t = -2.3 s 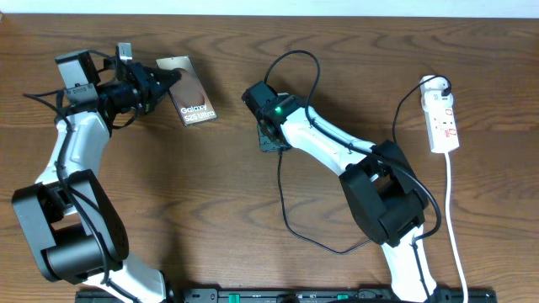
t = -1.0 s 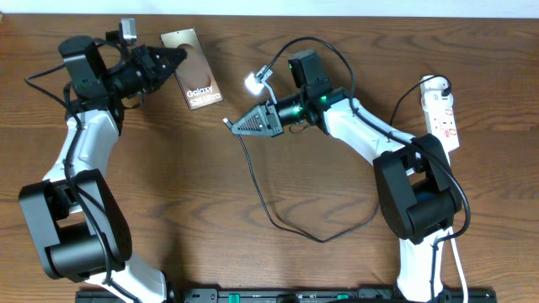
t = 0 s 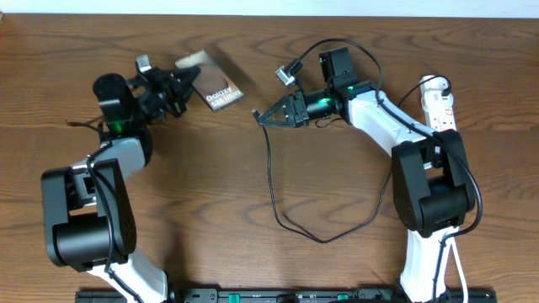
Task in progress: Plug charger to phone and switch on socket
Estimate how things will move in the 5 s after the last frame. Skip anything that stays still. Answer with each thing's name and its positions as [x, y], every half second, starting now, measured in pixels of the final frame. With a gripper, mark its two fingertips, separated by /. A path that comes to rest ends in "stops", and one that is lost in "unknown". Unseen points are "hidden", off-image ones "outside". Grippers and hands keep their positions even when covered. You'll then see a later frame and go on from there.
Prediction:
black charger cable: [328, 241] [325, 240] [322, 235] [319, 231] stops
robot's right gripper: [260, 121]/[260, 121] [244, 129]/[244, 129] [241, 119]/[241, 119] [240, 117]/[240, 117] [237, 119]/[237, 119] [236, 115]/[236, 115] [237, 118]/[237, 118] [242, 116]/[242, 116] [237, 117]/[237, 117] stops

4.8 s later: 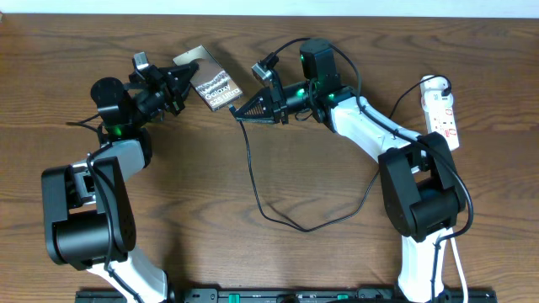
robot's left gripper: [196, 66]/[195, 65] [196, 66]/[195, 65] [196, 66]/[196, 65] [196, 66]/[196, 65] [196, 66]/[195, 65] [196, 66]/[195, 65] [196, 66]/[195, 65] [197, 66]/[196, 65] [199, 70]/[199, 69] [199, 75]/[199, 74] [198, 80]/[198, 79]

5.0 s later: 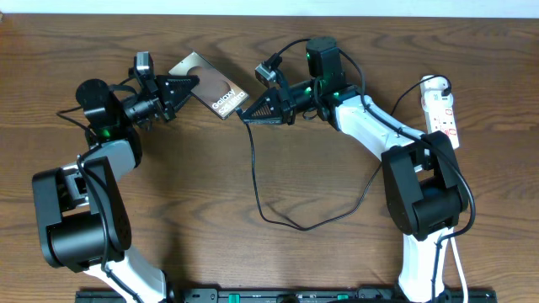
Galaxy smartphone: [208, 85] [205, 86] [201, 88] [211, 88] [202, 90] [190, 90] [189, 91] [208, 96] [225, 108] [226, 112] [220, 111]
black charger cable: [318, 225] [318, 226] [317, 226] [306, 221] [306, 221] [306, 221] [325, 231] [341, 239] [350, 246] [353, 250] [353, 250]
robot's left gripper: [198, 80]/[198, 79] [195, 81]/[195, 80] [191, 84]/[191, 83] [201, 83]/[200, 82] [196, 84]/[196, 83] [176, 85]/[176, 84] [176, 85]/[176, 84] [202, 87]/[202, 87] [221, 104]/[221, 103] [216, 107]/[217, 106] [204, 104]/[204, 104]
robot's right gripper: [244, 118]/[244, 118] [241, 122]/[241, 122] [236, 126]/[236, 126] [236, 126]/[236, 126] [237, 125]/[237, 125] [236, 126]/[236, 126] [257, 130]/[257, 130] [289, 139]/[289, 139] [291, 143]/[291, 143] [294, 146]/[310, 147] [288, 148]/[295, 148]

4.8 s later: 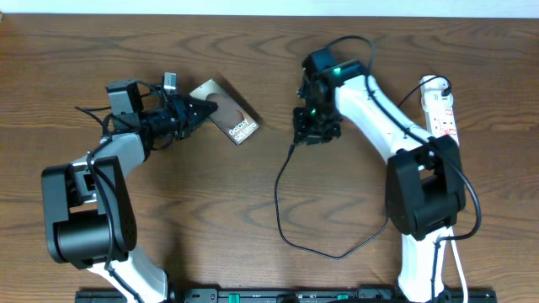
Galaxy smartphone: [224, 112] [213, 110] [207, 109] [208, 109] [208, 109] [208, 109] [216, 106] [225, 103] [223, 106] [225, 108] [226, 110]
black charger cable: [353, 250] [353, 250] [353, 250] [353, 250] [353, 253] [355, 258] [355, 260] [353, 262] [352, 261] [348, 260] [344, 258]
robot's left gripper: [215, 106]/[215, 105] [198, 103]/[198, 103] [198, 104]/[198, 103] [198, 104]/[198, 103] [198, 104]/[199, 103] [198, 104]/[199, 103] [199, 98]/[200, 97] [219, 100]/[219, 99] [216, 101]/[216, 100] stops
robot's right gripper: [296, 142]/[306, 143] [287, 148]/[293, 149] [287, 151]/[292, 152] [290, 158]/[294, 159] [283, 159]/[303, 162] [287, 163]/[287, 163] [276, 159]/[276, 159] [271, 162]/[271, 162] [269, 163]/[269, 163] [260, 166]/[260, 166] [256, 159]/[256, 159]

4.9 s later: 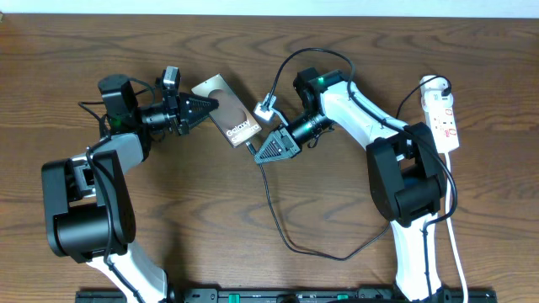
Galaxy smartphone: [226, 110] [226, 110] [226, 110] [226, 110] [227, 110] [230, 111] [234, 113] [237, 116] [239, 120] stops
robot's left gripper: [217, 104]/[217, 103] [217, 104]/[217, 103] [217, 104]/[217, 103] [217, 104]/[217, 103] [217, 104]/[217, 103] [223, 104]/[223, 103] [226, 106]/[226, 105] [229, 108]/[229, 107] [231, 113]/[231, 113] stops
robot's right gripper: [256, 160]/[256, 160] [264, 154]/[264, 154] [259, 158]/[259, 158] [258, 158]/[258, 158] [258, 158]/[258, 158] [259, 159]/[259, 159] [261, 161]/[261, 161] [265, 164]/[265, 164] [271, 165]/[271, 165] [271, 172]/[271, 172] [271, 171]/[271, 171]

